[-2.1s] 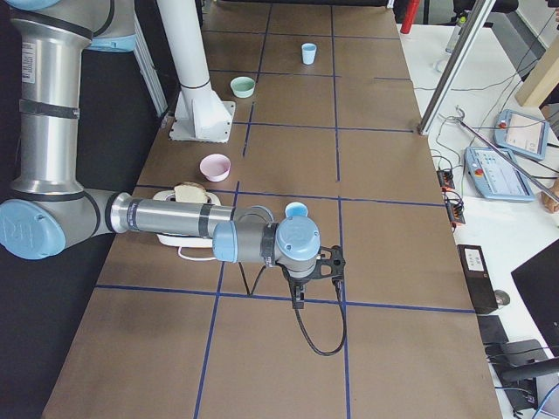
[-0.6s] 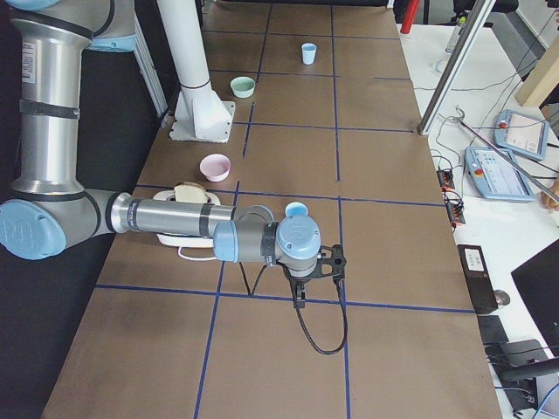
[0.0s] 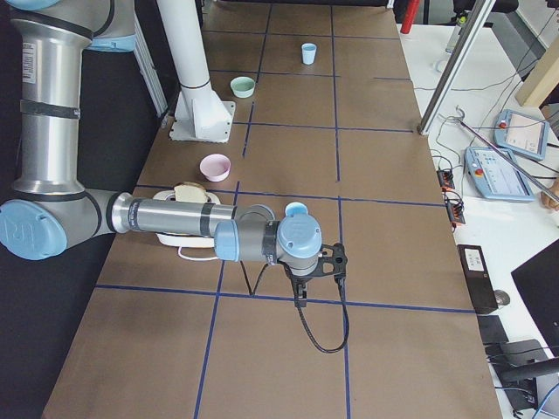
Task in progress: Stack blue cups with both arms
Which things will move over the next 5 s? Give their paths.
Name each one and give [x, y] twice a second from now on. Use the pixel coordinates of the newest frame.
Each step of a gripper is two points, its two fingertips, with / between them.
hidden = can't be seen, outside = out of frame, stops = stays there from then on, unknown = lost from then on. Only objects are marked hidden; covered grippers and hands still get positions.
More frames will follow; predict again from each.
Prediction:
light blue cup: [308, 53] [308, 53] [308, 53] [308, 53] [308, 53] [308, 53] [308, 53] [309, 51] [310, 58] [310, 76] [309, 100]
robot's left gripper: outside outside [316, 1]/[315, 8] [313, 24]/[313, 31] [311, 34]/[311, 42] [308, 39]/[308, 47] [308, 45]/[308, 51] [308, 50]/[308, 50] [312, 42]/[312, 43] [310, 62]/[310, 62] [307, 97]/[307, 98]
robot's right gripper: [300, 266]/[300, 298] [303, 264]/[304, 296] [307, 258]/[309, 290] stops

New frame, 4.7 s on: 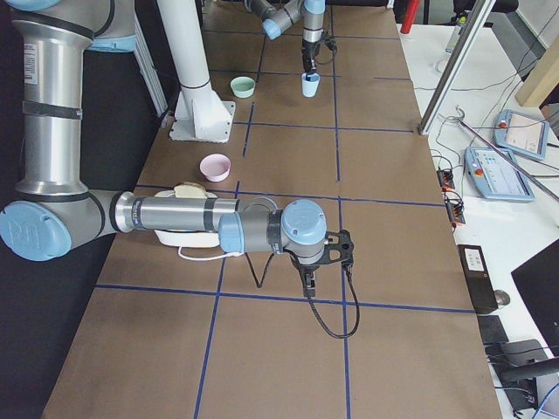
light blue cup: [310, 85] [309, 109] [308, 113] [306, 117] stops
robot's left gripper: [307, 79]/[308, 80] [306, 107]/[306, 107] [303, 113]/[304, 114] [303, 111]/[305, 114] [303, 98]/[308, 107] [305, 77]/[310, 86] [310, 53]/[311, 62] [315, 43]/[315, 51] stops
robot's right gripper: [307, 256]/[309, 288] [307, 256]/[309, 288] [307, 256]/[309, 288] [308, 255]/[310, 287] [309, 254]/[311, 286] [311, 243]/[313, 274] [317, 213]/[317, 241] [312, 196]/[310, 220] [297, 202]/[295, 225] [294, 213]/[291, 235] [294, 219]/[292, 234]

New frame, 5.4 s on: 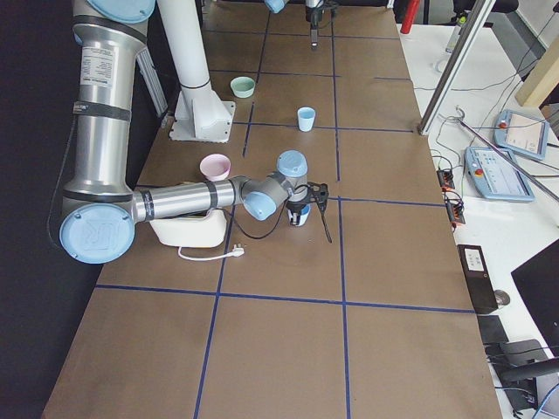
light blue cup: [300, 213] [309, 186] [312, 148] [313, 109] [311, 109] [308, 111] [306, 114] stops
robot's left gripper: [315, 41]/[314, 50] [314, 41]/[314, 50] [315, 38]/[315, 47] [319, 30]/[317, 40] [320, 27]/[317, 37] [319, 27]/[317, 37] [319, 27]/[317, 37] [320, 26]/[318, 36] [323, 13]/[320, 23] outside/[324, 1] outside
robot's right gripper: [297, 219]/[297, 222] [307, 192]/[307, 193] [321, 143]/[321, 144] [311, 113]/[310, 113] [308, 102]/[308, 103] [306, 104]/[306, 104] [306, 103]/[305, 107] [307, 97]/[304, 110] [317, 115]/[316, 131] [328, 159]/[332, 178] [317, 205]/[323, 230]

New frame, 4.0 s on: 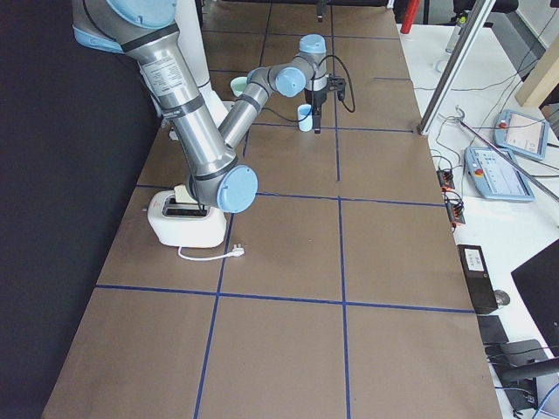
robot's left gripper: [324, 12]/[321, 21] outside outside outside outside outside stops
robot's right gripper: [318, 118]/[317, 133] [328, 162]/[333, 181] [316, 209]/[322, 235] [312, 249]/[315, 281] [305, 262]/[305, 294] [302, 265]/[302, 297] [301, 268]/[300, 301] [303, 270]/[302, 303] [305, 272]/[302, 305] [301, 275]/[298, 308] [303, 275]/[299, 308]

